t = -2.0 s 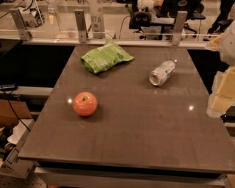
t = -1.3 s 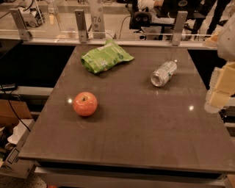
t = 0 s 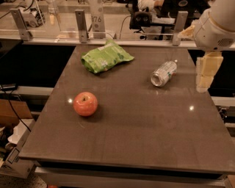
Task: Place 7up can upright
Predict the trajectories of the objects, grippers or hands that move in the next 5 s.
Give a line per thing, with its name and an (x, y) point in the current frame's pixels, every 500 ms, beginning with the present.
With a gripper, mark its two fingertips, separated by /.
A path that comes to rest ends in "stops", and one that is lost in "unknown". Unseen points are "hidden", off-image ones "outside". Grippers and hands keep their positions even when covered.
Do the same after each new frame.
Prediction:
silver 7up can: (164, 74) (163, 74) (164, 73) (165, 74) (167, 75) (167, 75) (166, 75) (166, 75) (164, 75) (164, 71) (163, 67)
robot gripper: (178, 36)/(201, 91) (172, 38)/(202, 87) (165, 40)/(199, 83) (157, 45)/(193, 82) (151, 50)/(189, 82) (148, 57)/(190, 83) (149, 62)/(193, 84) (154, 69)/(183, 83) (157, 72)/(175, 82) (155, 67)/(174, 78) (154, 61)/(174, 72)

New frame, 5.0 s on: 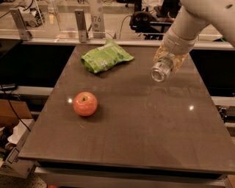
silver 7up can: (163, 67) (162, 61) (160, 57) (158, 54) (156, 51) (155, 48) (155, 45) (154, 44) stops
robot gripper: (154, 61)/(174, 72) (152, 55)/(172, 66) (149, 50)/(169, 61) (147, 47)/(167, 57) (145, 45)/(165, 52) (144, 42)/(163, 48) (144, 40)/(162, 44) (143, 39)/(160, 42) (144, 39)/(159, 40) (144, 39)/(157, 39) (145, 39)/(156, 37)

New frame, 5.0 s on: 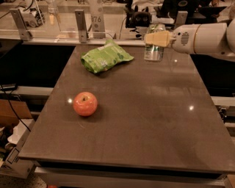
silver 7up can: (155, 43) (158, 44) (162, 44) (164, 49) (166, 53) (168, 57) (169, 61) (168, 63) (167, 66) (167, 68) (165, 72)
robot gripper: (145, 39)/(156, 37) (148, 41)/(158, 38) (152, 42)/(162, 38) (154, 47)/(163, 42) (156, 53)/(165, 47) (158, 57)/(167, 51) (159, 61)/(168, 54) (158, 64)/(168, 56) (158, 67)/(167, 59) (157, 69)/(167, 61) (156, 72)/(166, 64)

